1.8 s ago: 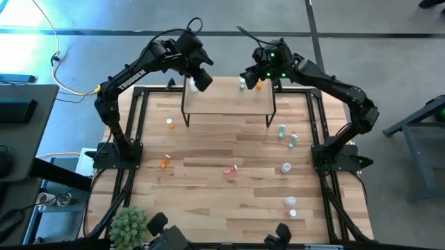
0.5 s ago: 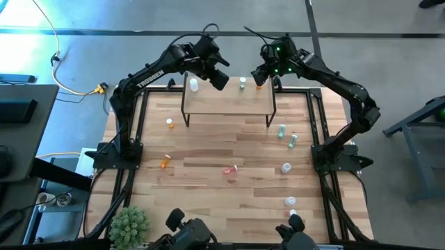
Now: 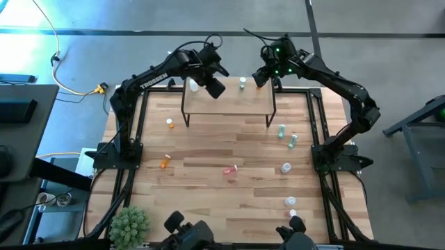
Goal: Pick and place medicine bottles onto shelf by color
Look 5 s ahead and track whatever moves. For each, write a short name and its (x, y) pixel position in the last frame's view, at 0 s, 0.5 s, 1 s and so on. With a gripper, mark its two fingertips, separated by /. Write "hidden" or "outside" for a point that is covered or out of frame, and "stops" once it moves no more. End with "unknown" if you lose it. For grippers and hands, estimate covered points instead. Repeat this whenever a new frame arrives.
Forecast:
robot's left gripper: (211, 83)/(215, 87) (211, 84)/(214, 88) (212, 85)/(214, 89) (212, 84)/(215, 88) (212, 83)/(216, 89) (215, 76)/(219, 81) (209, 78)/(212, 83) (210, 98)/(213, 104) (209, 102)/(212, 107) (211, 98)/(215, 103) (211, 92)/(215, 98)

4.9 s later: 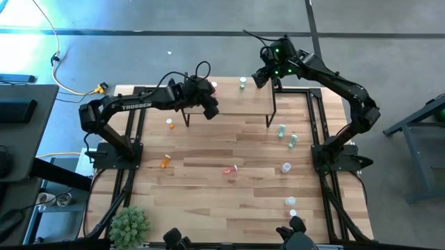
robot's left gripper: (211, 92)/(215, 97) (213, 95)/(217, 100) (214, 92)/(218, 97) (216, 92)/(220, 97) (216, 92)/(220, 97) (211, 90)/(215, 96) (195, 76)/(200, 81) (186, 73)/(191, 77) (178, 66)/(183, 71) (175, 63)/(180, 68) (175, 63)/(180, 68)
robot's right gripper: (252, 76)/(258, 72) (252, 76)/(258, 72) (252, 76)/(258, 72) (252, 76)/(258, 72) (252, 76)/(258, 72) (252, 76)/(258, 72) (247, 77)/(252, 73) (228, 83)/(232, 77) (212, 102)/(215, 95) (204, 102)/(208, 95) (205, 96)/(210, 90)

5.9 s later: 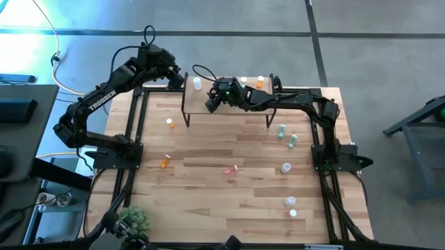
robot's left gripper: (175, 63)/(180, 68) (175, 63)/(180, 68) (171, 67)/(176, 72) (182, 86)/(186, 92) (186, 90)/(189, 96) (187, 84)/(190, 90) stops
robot's right gripper: (208, 93)/(214, 88) (208, 92)/(214, 87) (210, 88)/(216, 83) (228, 85)/(235, 80) (244, 65)/(252, 61) (251, 58)/(258, 53) (255, 43)/(262, 38) (247, 66)/(253, 61) (245, 74)/(251, 70) (246, 77)/(252, 72) (245, 79)/(250, 75)

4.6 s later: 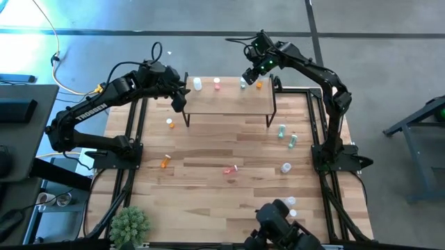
robot's left gripper: (186, 84)/(190, 90) (186, 84)/(190, 90) (186, 85)/(190, 91) (183, 91)/(186, 97) (183, 96)/(186, 103) stops
robot's right gripper: (247, 77)/(252, 73) (245, 79)/(250, 75) (243, 81)/(248, 76) (245, 73)/(250, 68) (254, 79)/(259, 74) (273, 90)/(279, 84) (292, 108)/(300, 107) (296, 128)/(304, 129) (289, 141)/(297, 143) stops

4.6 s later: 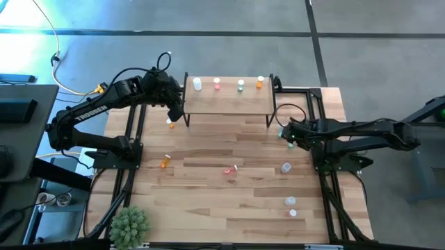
teal bottle with white cap: (293, 141) (293, 141) (291, 141) (290, 141) (281, 137) (272, 133) (259, 119) (248, 106) (244, 105) (243, 107) (242, 108)
robot's left gripper: (181, 95)/(185, 101) (181, 95)/(185, 101) (181, 95)/(185, 101) (181, 95)/(185, 101) (179, 94)/(184, 101) (189, 97)/(193, 105) (200, 93)/(203, 102) (214, 92)/(215, 101) (233, 101)/(233, 111) (245, 106)/(244, 116) (247, 106)/(246, 114)
robot's right gripper: (289, 141)/(297, 145) (290, 140)/(297, 144) (288, 144)/(294, 147) (287, 145)/(290, 146) (283, 151)/(287, 152) (271, 142)/(274, 142) (256, 124)/(259, 123) (244, 109)/(245, 106) (241, 114)/(241, 110) stops

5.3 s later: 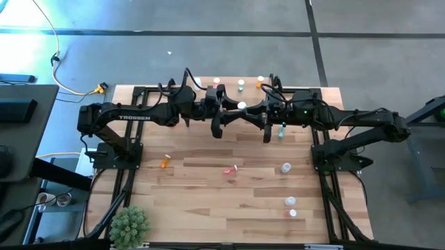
teal bottle with white cap: (242, 108) (242, 108) (242, 109) (239, 108) (238, 105) (238, 101) (238, 99) (239, 99) (239, 100) (241, 97) (250, 83)
robot's left gripper: (247, 107)/(246, 113) (247, 108)/(246, 112) (246, 109)/(246, 113) (241, 108)/(242, 113) (241, 102)/(242, 106) (239, 97)/(241, 101) (239, 97)/(241, 101) (241, 99)/(242, 103) (241, 100)/(242, 104) (239, 98)/(241, 105) (231, 93)/(234, 102)
robot's right gripper: (241, 115)/(241, 111) (241, 115)/(241, 111) (243, 121)/(244, 113) (253, 106)/(256, 98) (245, 91)/(247, 82) (235, 101)/(237, 94) (234, 100)/(238, 93) (236, 100)/(238, 95) (236, 100)/(238, 96) (237, 98)/(239, 95) (246, 83)/(248, 80)

